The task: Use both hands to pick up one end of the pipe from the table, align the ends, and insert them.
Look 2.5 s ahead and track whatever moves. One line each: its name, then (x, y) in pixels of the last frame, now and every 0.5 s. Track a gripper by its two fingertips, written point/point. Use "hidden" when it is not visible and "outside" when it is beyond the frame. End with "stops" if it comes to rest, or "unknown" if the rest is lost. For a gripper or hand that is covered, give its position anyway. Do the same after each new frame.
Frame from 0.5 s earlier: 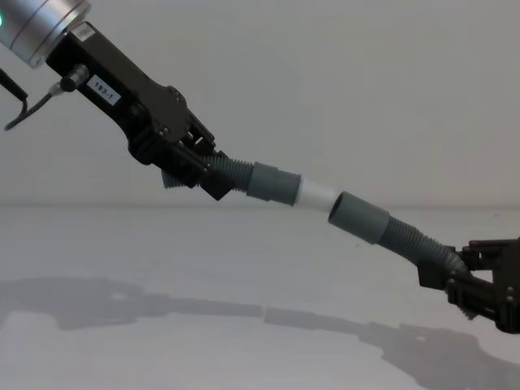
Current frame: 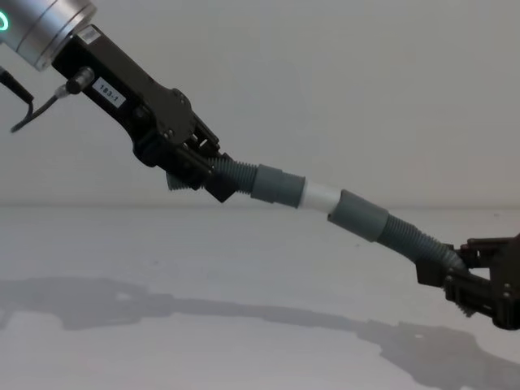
gray hose with white connector: (257, 184) (259, 186) (257, 187) (263, 182) (270, 177) (275, 174)
gray hose with socket: (401, 241) (397, 238) (395, 231) (391, 224) (391, 220) (392, 219)
robot's left gripper: (236, 178)/(234, 193) (238, 180)/(235, 194) (236, 182)/(232, 196) (242, 177)/(238, 190) (251, 170)/(248, 184) (257, 167)/(254, 181)
robot's right gripper: (416, 267)/(424, 254) (413, 264)/(422, 251) (410, 254)/(419, 242) (408, 244)/(417, 231) (404, 241)/(414, 228) (404, 241)/(413, 228)

